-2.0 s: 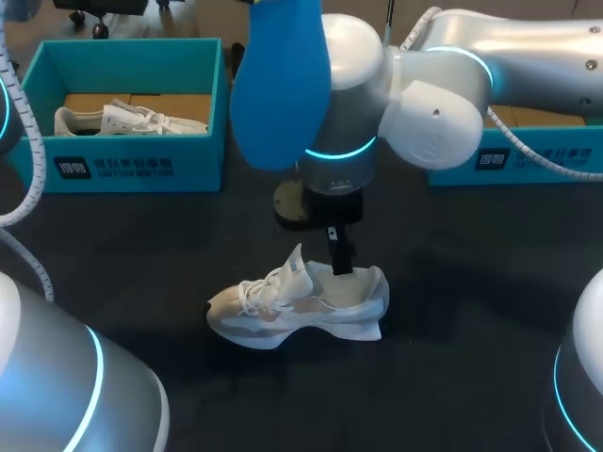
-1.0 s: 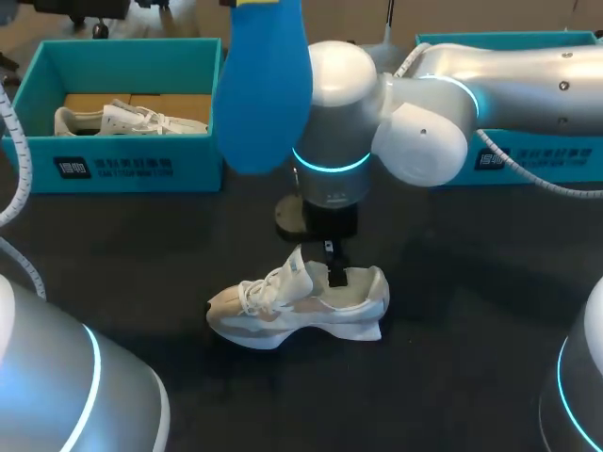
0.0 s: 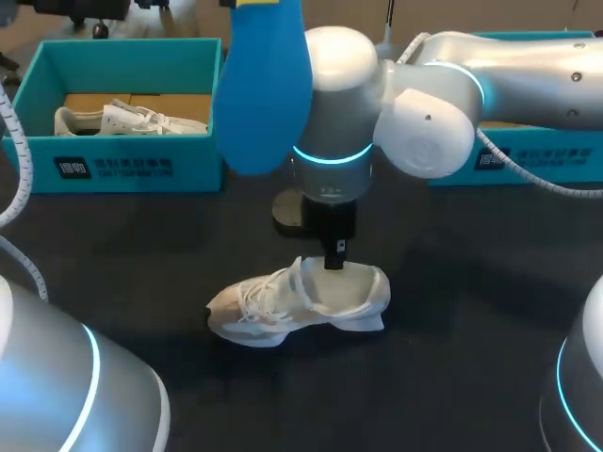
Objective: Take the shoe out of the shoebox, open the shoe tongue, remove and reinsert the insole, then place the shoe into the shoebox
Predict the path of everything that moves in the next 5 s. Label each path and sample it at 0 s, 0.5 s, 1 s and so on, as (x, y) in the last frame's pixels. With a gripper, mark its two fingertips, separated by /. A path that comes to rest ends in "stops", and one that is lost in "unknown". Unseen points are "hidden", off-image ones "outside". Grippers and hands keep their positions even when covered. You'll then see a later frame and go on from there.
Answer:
white sneaker: (301, 301) (301, 288) (308, 275) (312, 271) (317, 280) (322, 289) (326, 296) stops
robot's right gripper: (335, 271)/(335, 269) (342, 274)/(343, 272) (343, 270)/(345, 269) (336, 279)/(339, 279) (340, 302)/(342, 301) (345, 309)/(357, 309) (327, 285)/(376, 279) (348, 272)/(395, 264) (359, 220)/(400, 224) (368, 210)/(402, 220) (369, 202)/(390, 218)

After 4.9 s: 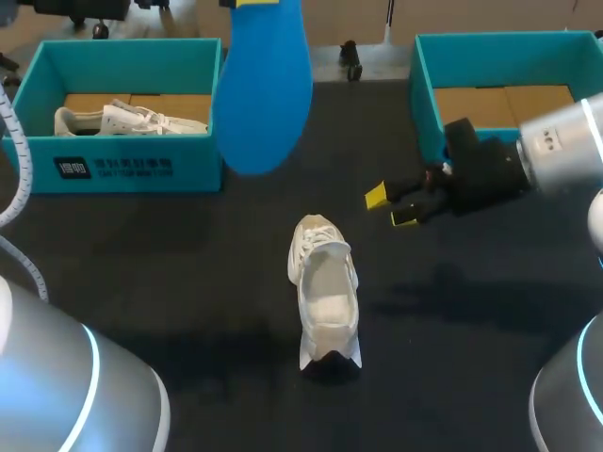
black and blue insole: (265, 70) (265, 58) (254, 58) (257, 69) (264, 114) (268, 136) (269, 145) (277, 163) (286, 180) (294, 184) (305, 186)
robot's left gripper: outside outside (265, 38)/(264, 42) (264, 65)/(264, 70) (272, 101)/(272, 105) (279, 148)/(279, 151) (283, 152)/(283, 154) (291, 189)/(291, 190) (297, 194)/(298, 195) (295, 197)/(295, 199) (309, 204)/(309, 205)
robot's right gripper: (368, 205)/(392, 219) (375, 198)/(391, 217) (374, 197)/(390, 216) (375, 197)/(390, 216) (374, 197)/(390, 215) (374, 196)/(390, 215) (374, 196)/(390, 215) (374, 196)/(390, 215) (374, 195)/(389, 214) (376, 175)/(386, 199) (369, 161)/(373, 188)

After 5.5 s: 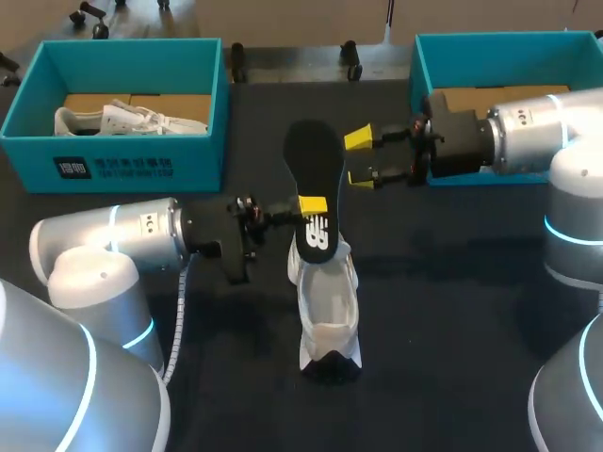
black and blue insole: (316, 188) (314, 190) (314, 191) (318, 191) (320, 186) (326, 189) (333, 196) stops
robot's left gripper: (326, 206)/(326, 207) (327, 206)/(327, 207) (328, 207)/(328, 208) (332, 205)/(332, 206) (336, 205)/(335, 206) (336, 204)/(336, 210) (294, 179)/(283, 205) (263, 176)/(239, 191) (261, 122)/(224, 139) (283, 110)/(232, 125) (314, 100)/(257, 110)
robot's right gripper: (345, 146)/(349, 177) (338, 161)/(341, 181) (333, 167)/(335, 181) (331, 167)/(333, 178) (331, 172)/(331, 176) (333, 176)/(333, 177) (344, 187)/(344, 188) stops

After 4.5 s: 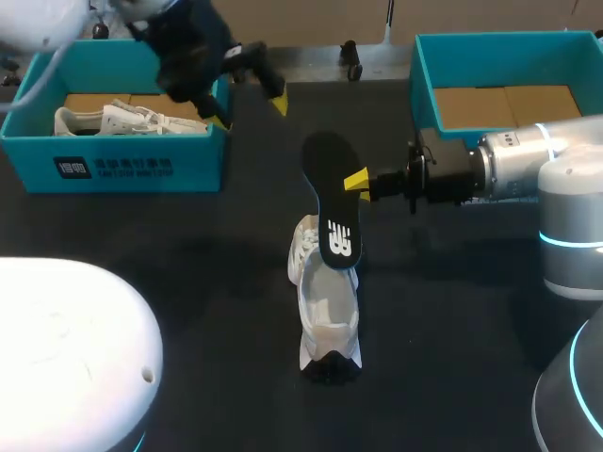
robot's left gripper: (283, 110)/(232, 125) (314, 100)/(257, 110) (342, 107)/(283, 112) (350, 106)/(290, 113) (329, 107)/(271, 124) (293, 115)/(244, 146) (277, 121)/(238, 158) (264, 129)/(238, 169) (271, 144)/(247, 182) (267, 143)/(256, 183) (287, 149)/(281, 192)

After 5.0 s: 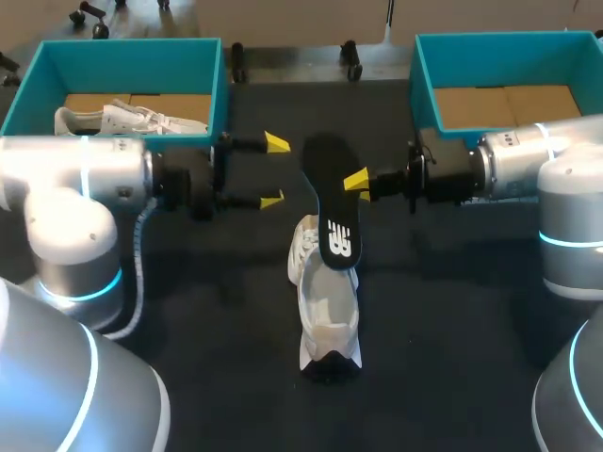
black and blue insole: (334, 198) (334, 198) (334, 198) (334, 198) (334, 198) (335, 199) (321, 210) (281, 218) (252, 240) (240, 252) (225, 250)
robot's left gripper: (287, 149)/(281, 192) (307, 153)/(305, 196) (322, 166)/(321, 194) (329, 169)/(328, 186) (335, 170)/(334, 180) (336, 172)/(336, 174) (325, 182)/(324, 185) (288, 190)/(287, 193) (262, 214)/(261, 218) (245, 218)/(244, 222) (241, 237)/(240, 242)
robot's right gripper: (345, 187)/(345, 188) (345, 187)/(345, 188) (345, 187)/(345, 188) (345, 187)/(345, 188) (345, 187)/(345, 188) (345, 184)/(346, 191) (358, 188)/(366, 211) (388, 199)/(398, 211) (394, 229)/(404, 226) (395, 240)/(405, 222) (396, 293)/(403, 259)

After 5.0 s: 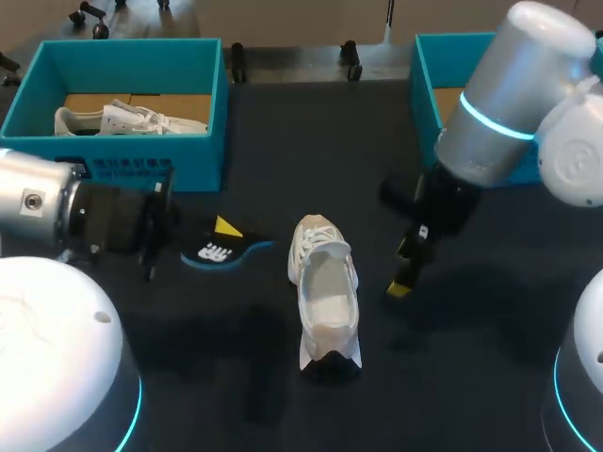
black and blue insole: (225, 250) (226, 247) (234, 251) (243, 268) (256, 287) (273, 300) (294, 313) (305, 311) (312, 308) (318, 306) (324, 305)
robot's left gripper: (241, 237)/(240, 242) (241, 244)/(240, 249) (250, 255)/(249, 260) (259, 274)/(258, 278) (273, 294)/(272, 299) (284, 303)/(283, 307) (310, 315)/(309, 319) (318, 315)/(318, 319) (321, 308)/(320, 312) (330, 308)/(329, 312) (329, 308)/(329, 311)
robot's right gripper: (396, 293)/(403, 259) (392, 300)/(394, 260) (373, 322)/(373, 278) (376, 324)/(377, 279) (387, 328)/(386, 281) stops

